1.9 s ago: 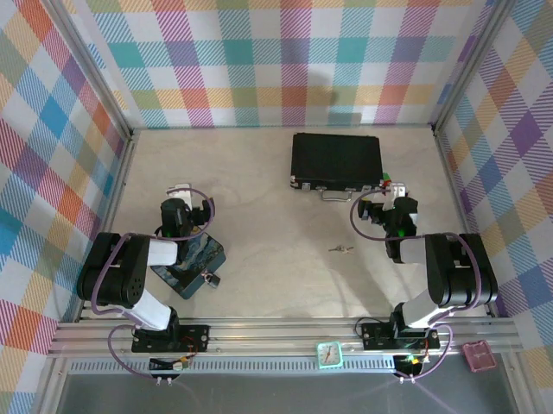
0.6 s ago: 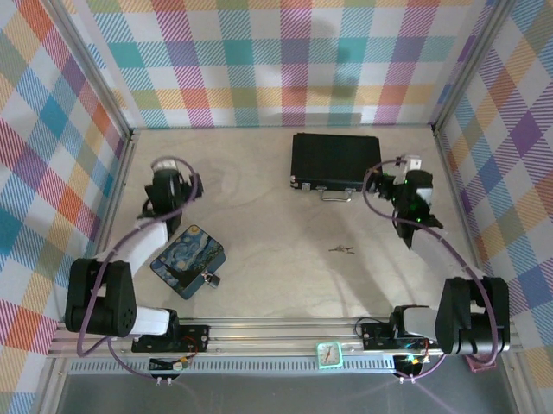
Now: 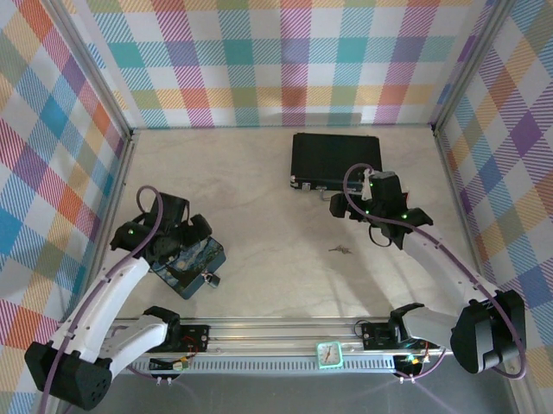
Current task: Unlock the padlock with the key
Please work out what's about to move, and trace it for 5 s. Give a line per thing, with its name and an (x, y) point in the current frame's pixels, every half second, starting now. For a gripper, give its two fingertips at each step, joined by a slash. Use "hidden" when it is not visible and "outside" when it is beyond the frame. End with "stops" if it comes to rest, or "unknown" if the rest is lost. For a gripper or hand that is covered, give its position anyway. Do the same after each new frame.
blue painted tin box: (188, 261) (201, 243) (237, 191) (239, 190) stops
small metal padlock: (212, 279) (220, 262) (257, 210) (259, 208) stops
keys on a ring: (342, 249) (342, 249) (342, 249) (342, 249) (342, 249) (342, 249) (342, 249) (335, 244) (314, 221) (306, 217) (299, 205)
robot's left gripper: (173, 249)/(202, 230) (202, 243)/(229, 227) (241, 191)/(267, 182) (242, 188)/(271, 186) (259, 209)/(285, 203) (261, 203)/(286, 197) (261, 207)/(286, 200) (270, 214)/(291, 203) (292, 210)/(303, 202) (303, 210)/(305, 209) (294, 195)/(294, 195)
robot's right gripper: (336, 202)/(365, 205) (339, 224)/(367, 230) (341, 244)/(357, 247) (325, 233)/(341, 234) (327, 243)/(341, 243) (333, 255)/(344, 255) (340, 257)/(342, 257) (333, 249)/(334, 249) (312, 222)/(313, 222) (308, 220)/(308, 220) (320, 199)/(328, 202)

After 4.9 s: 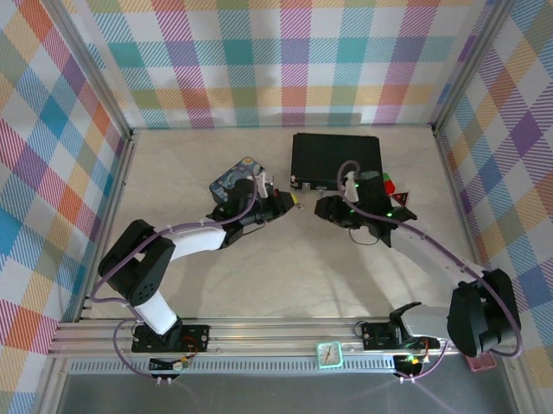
keys on a ring: (298, 204) (304, 205) (306, 205) (307, 206) (309, 208) (305, 200) (302, 193) stops
robot's left gripper: (296, 200)/(296, 199) (305, 194)/(305, 194) (307, 198)/(307, 198) (308, 198)/(308, 198) (300, 195)/(307, 194) (275, 193)/(288, 182) (287, 201)/(296, 186) (294, 195)/(298, 187) (296, 193)/(296, 192) (298, 174)/(298, 174) (300, 183)/(300, 183)
robot's right gripper: (315, 209)/(323, 212) (308, 202)/(312, 201) (308, 204)/(311, 203) (308, 206)/(311, 205) (308, 207)/(308, 206) (306, 200)/(306, 200) (305, 198)/(306, 198) (299, 204)/(299, 204) (300, 204)/(301, 203) (312, 190)/(318, 186) (304, 194)/(307, 192)

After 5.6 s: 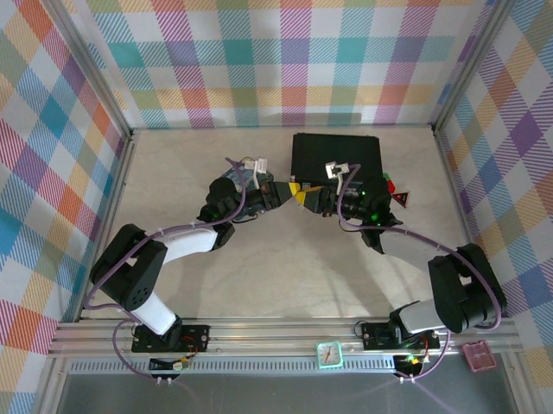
blue painted tin box: (242, 188) (242, 188) (242, 188) (242, 188) (242, 188) (242, 188) (239, 182) (240, 178) (242, 175) (241, 176) (241, 181)
small metal padlock: (261, 205) (261, 205) (261, 205) (261, 205) (261, 205) (261, 205) (253, 203) stops
keys on a ring: (298, 196) (297, 199) (296, 201) (298, 203) (302, 209) (311, 206) (310, 212) (310, 213) (309, 211) (307, 212) (297, 219)
robot's left gripper: (300, 187)/(300, 187) (298, 186)/(298, 186) (298, 186)/(298, 186) (288, 183)/(294, 179) (246, 196)/(263, 184) (253, 215)/(275, 202) (235, 210)/(259, 199) (244, 206)/(262, 198) (251, 197)/(260, 193) (257, 196)/(257, 195) (254, 204)/(255, 204)
robot's right gripper: (297, 195)/(299, 194) (295, 200)/(297, 199) (299, 198)/(300, 197) (298, 201)/(298, 201) (302, 206)/(302, 206) (311, 206)/(312, 205) (310, 212)/(311, 212) (310, 214)/(311, 214) (309, 213)/(310, 212) (306, 211)/(307, 211) (297, 222)/(297, 222)

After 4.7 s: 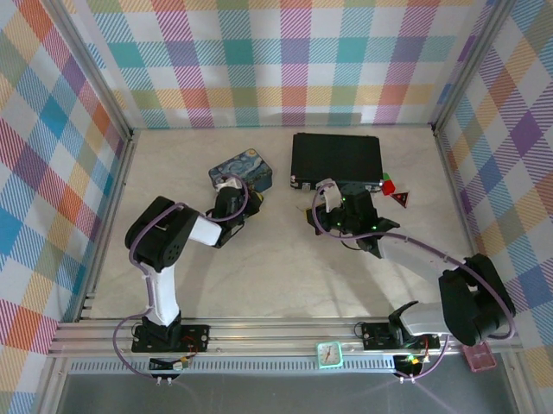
blue painted tin box: (241, 177) (242, 183) (243, 187) stops
keys on a ring: (306, 213) (292, 224) (283, 224) (277, 223) (273, 223) (271, 220) (270, 219) (271, 220) (272, 220) (269, 217) (268, 217)
robot's right gripper: (305, 213)/(306, 213) (291, 226)/(291, 226) (283, 220)/(283, 220) (274, 226)/(274, 226) (272, 221)/(272, 221) (270, 217)/(271, 217) (269, 216)/(269, 216) (272, 220)/(272, 220) (272, 218)/(272, 218) (268, 215)/(268, 215) (267, 216)/(267, 216)

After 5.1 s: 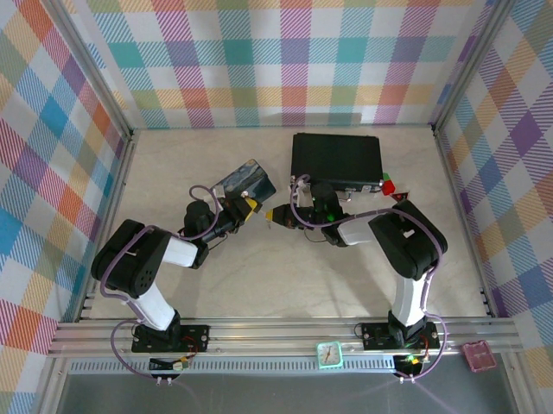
blue painted tin box: (245, 188) (252, 191) (253, 196) (251, 191) (251, 188) (251, 189) (251, 190) (252, 195) (253, 201) stops
small metal padlock: (251, 201) (251, 201) (252, 199) (250, 192) (250, 190) (252, 194) (253, 198) (254, 210) (255, 225) stops
keys on a ring: (268, 217) (267, 216) (264, 214) (261, 206) (260, 204) (261, 207) (262, 210) (263, 222) (264, 238) (261, 239) (257, 239)
robot's left gripper: (255, 205)/(255, 205) (256, 207)/(256, 206) (257, 205)/(257, 204) (257, 199)/(257, 198) (250, 185)/(250, 185) (247, 184)/(247, 184) (252, 194)/(253, 194) (255, 207)/(255, 206) (256, 229)/(257, 229) (230, 231)/(245, 218) (201, 224)/(215, 206)
robot's right gripper: (267, 216)/(268, 216) (268, 213)/(268, 213) (266, 209)/(266, 209) (264, 205)/(264, 205) (256, 192)/(256, 192) (254, 191)/(254, 192) (259, 201)/(260, 208) (275, 223)/(283, 227) (281, 233)/(292, 232) (261, 236)/(273, 230) (253, 239)/(266, 227)

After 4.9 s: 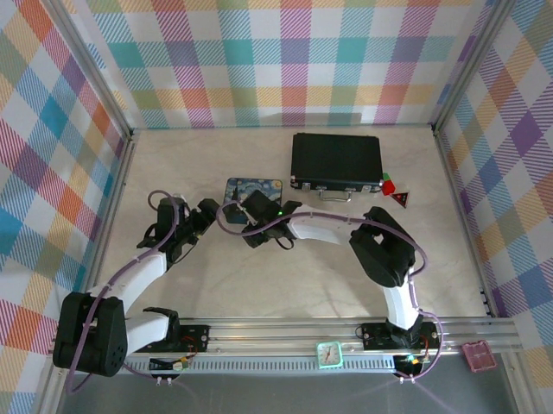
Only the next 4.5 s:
blue painted tin box: (252, 201) (252, 201) (252, 201) (253, 200) (255, 198) (256, 197) (255, 196) (252, 194) (251, 191) (253, 190)
small metal padlock: (253, 227) (254, 227) (255, 227) (255, 225) (254, 222) (252, 220) (248, 218) (243, 216) (241, 213) (242, 211)
keys on a ring: (257, 239) (258, 240) (260, 240) (259, 237) (257, 232) (256, 230) (253, 228) (250, 226) stops
robot's left gripper: (202, 225)/(216, 207) (199, 220)/(212, 202) (194, 216)/(206, 198) (211, 199)/(221, 185) (226, 201)/(235, 190) (229, 199)/(238, 189) (222, 201)/(233, 187) (218, 217)/(226, 205) (227, 217)/(231, 208) (235, 208)/(237, 202)
robot's right gripper: (251, 236)/(264, 226) (255, 237)/(264, 227) (257, 239)/(264, 230) (258, 236)/(260, 233) (253, 228)/(254, 225) (253, 228)/(255, 225) (248, 226)/(250, 223) (245, 225)/(246, 223) (242, 222)/(243, 220) (245, 219)/(246, 218)

